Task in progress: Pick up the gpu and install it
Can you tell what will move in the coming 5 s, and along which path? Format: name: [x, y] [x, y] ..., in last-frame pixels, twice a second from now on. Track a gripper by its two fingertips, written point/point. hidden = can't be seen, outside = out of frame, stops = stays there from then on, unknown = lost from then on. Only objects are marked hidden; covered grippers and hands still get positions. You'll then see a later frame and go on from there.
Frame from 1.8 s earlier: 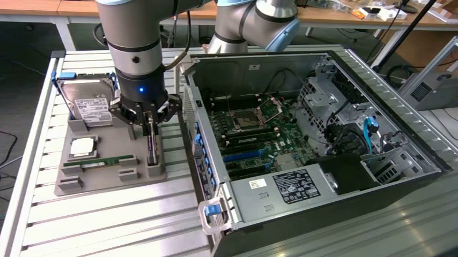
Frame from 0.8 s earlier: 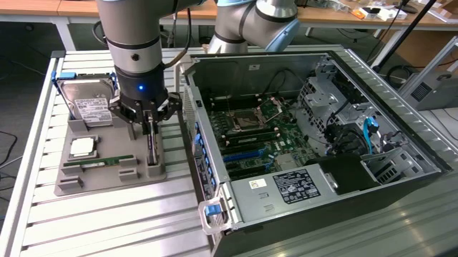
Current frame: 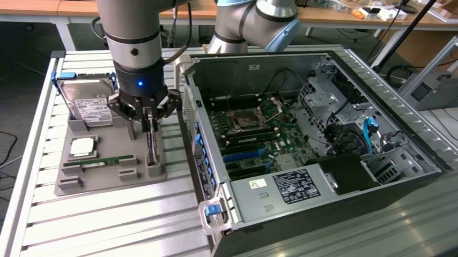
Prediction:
graphics card: [151, 132] [151, 131] [150, 130] [150, 129] [150, 128] [150, 127] [150, 126] [150, 125] stops
gripper: [156, 125]/[147, 126] [155, 124]/[147, 125] [155, 123]/[147, 124] [155, 123]/[147, 124] [155, 122]/[147, 123] [155, 120]/[146, 121] [155, 119]/[146, 120] [154, 118]/[146, 118] stops

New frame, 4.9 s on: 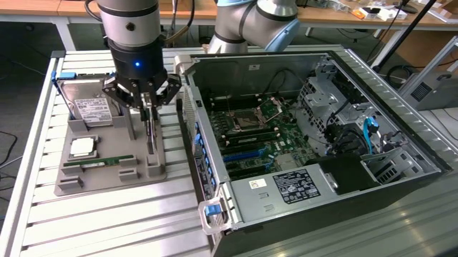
graphics card: [150, 121] [149, 120] [149, 119] [149, 118] [148, 117] [148, 116] [148, 114] [148, 113] [147, 112] stops
gripper: [154, 114]/[145, 115] [154, 114]/[145, 114] [154, 113]/[145, 113] [154, 111]/[145, 112] [153, 110]/[145, 111] [153, 109]/[144, 110] [153, 107]/[144, 108] [153, 106]/[144, 107] [153, 105]/[144, 105] stops

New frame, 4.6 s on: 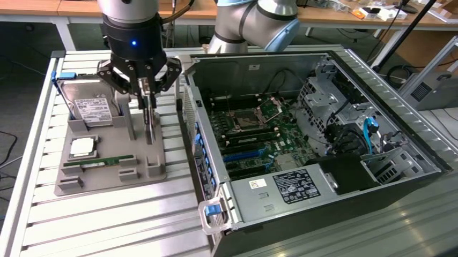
graphics card: [147, 110] [147, 108] [147, 107] [147, 105] [147, 104] [146, 102] [146, 101] [146, 99] [146, 98] stops
gripper: [152, 103]/[143, 104] [152, 101]/[143, 102] [152, 100]/[143, 101] [152, 98]/[142, 99] [152, 97]/[142, 98] [151, 96]/[142, 97] [151, 94]/[142, 95] [151, 93]/[141, 93] [151, 91]/[141, 92] stops

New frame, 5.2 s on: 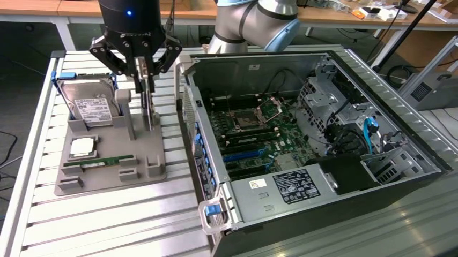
graphics card: [145, 94] [145, 92] [145, 90] [145, 89] [145, 87] [144, 85] [144, 84] [144, 82] [143, 80] stops
gripper: [150, 87]/[140, 88] [150, 85]/[140, 85] [150, 83]/[140, 84] [150, 81]/[139, 82] [149, 80]/[139, 80] [149, 78]/[139, 79] [149, 76]/[139, 77] [149, 75]/[138, 75] [148, 73]/[138, 73] [148, 70]/[138, 71] [148, 69]/[137, 69]

